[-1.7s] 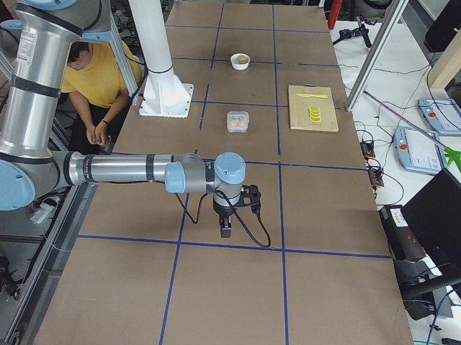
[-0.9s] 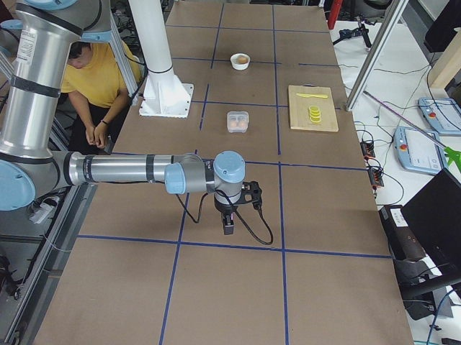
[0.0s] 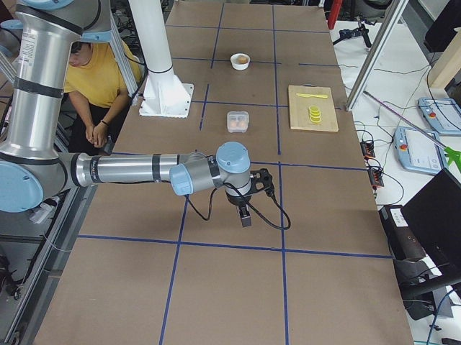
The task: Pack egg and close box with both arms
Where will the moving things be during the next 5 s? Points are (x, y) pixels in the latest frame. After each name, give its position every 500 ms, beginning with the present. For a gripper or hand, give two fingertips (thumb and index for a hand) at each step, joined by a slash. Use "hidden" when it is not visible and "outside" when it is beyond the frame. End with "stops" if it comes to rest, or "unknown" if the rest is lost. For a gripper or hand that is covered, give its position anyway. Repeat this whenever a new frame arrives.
hand on the left: (94, 137)/(93, 143) (94, 141)/(92, 147) (90, 122)/(86, 125) (83, 86)/(76, 84) (84, 87)/(76, 86) (90, 117)/(85, 119) (95, 138)/(91, 144) (94, 140)/(91, 146) (93, 141)/(91, 147) stops
robot's left gripper: outside outside (268, 11)/(258, 13) (258, 29)/(250, 32) (248, 47)/(242, 50) (244, 52)/(239, 57) (244, 54)/(239, 59) (244, 56)/(239, 61) (243, 58)/(238, 63) (242, 60)/(237, 64) (240, 62)/(236, 65)

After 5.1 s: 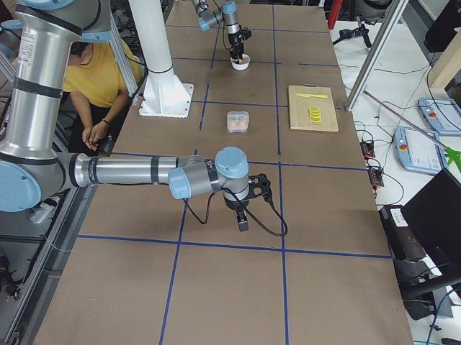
brown egg: (241, 60) (247, 61) (252, 62) (247, 76) (238, 96) (234, 105) (233, 109) (233, 111) (233, 112) stops
robot's left gripper: (240, 62)/(236, 65) (242, 60)/(238, 63) (253, 60)/(247, 62) (253, 72)/(246, 74) (241, 97)/(234, 99) (236, 109)/(228, 111) (237, 110)/(229, 112) (238, 110)/(230, 112) (238, 109)/(230, 112) (239, 109)/(229, 112) (241, 107)/(230, 110)

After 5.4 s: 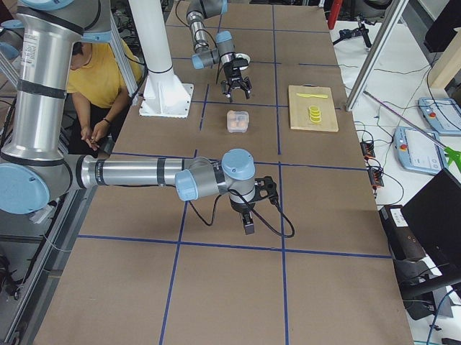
hand on the left: (92, 140)/(97, 149) (91, 140)/(94, 148) (91, 139)/(92, 147) (91, 139)/(88, 147) (89, 139)/(86, 145) (87, 138)/(85, 144) (83, 124)/(79, 127) (79, 100)/(70, 98) (75, 76)/(60, 70) (80, 99)/(70, 99) (82, 112)/(77, 115)
robot's left gripper: (247, 99)/(232, 102) (262, 73)/(250, 77) (286, 32)/(273, 40) outside/(280, 6) outside outside outside stops
robot's right gripper: (242, 207)/(248, 230) (241, 208)/(248, 230) (241, 208)/(247, 231) (241, 208)/(247, 231) (244, 196)/(248, 219) (243, 173)/(243, 189) (235, 156)/(235, 159) (233, 130)/(233, 130) (237, 106)/(237, 106) (241, 107)/(241, 107) (252, 121)/(252, 121)

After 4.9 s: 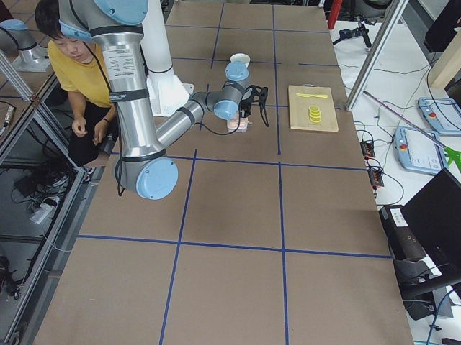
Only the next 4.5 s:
hand on the left: (86, 129)/(82, 136) (71, 68)/(64, 62) outside (71, 102)/(67, 109) (77, 111)/(76, 117) (88, 126)/(91, 132) (91, 132)/(97, 138) (89, 131)/(96, 138) (86, 130)/(94, 138) (84, 129)/(89, 139)
hand on the right: (95, 137)/(95, 144) outside (94, 137)/(94, 144) (94, 137)/(94, 144) (94, 135)/(93, 142) (92, 133)/(92, 139) (90, 131)/(89, 137) (87, 130)/(85, 136) (85, 128)/(83, 134) (84, 126)/(86, 132)
robot's right gripper: (248, 115)/(248, 115) (258, 142)/(258, 142) (254, 175)/(256, 184) (239, 204)/(240, 226) (231, 212)/(229, 235) (228, 208)/(227, 232) stops

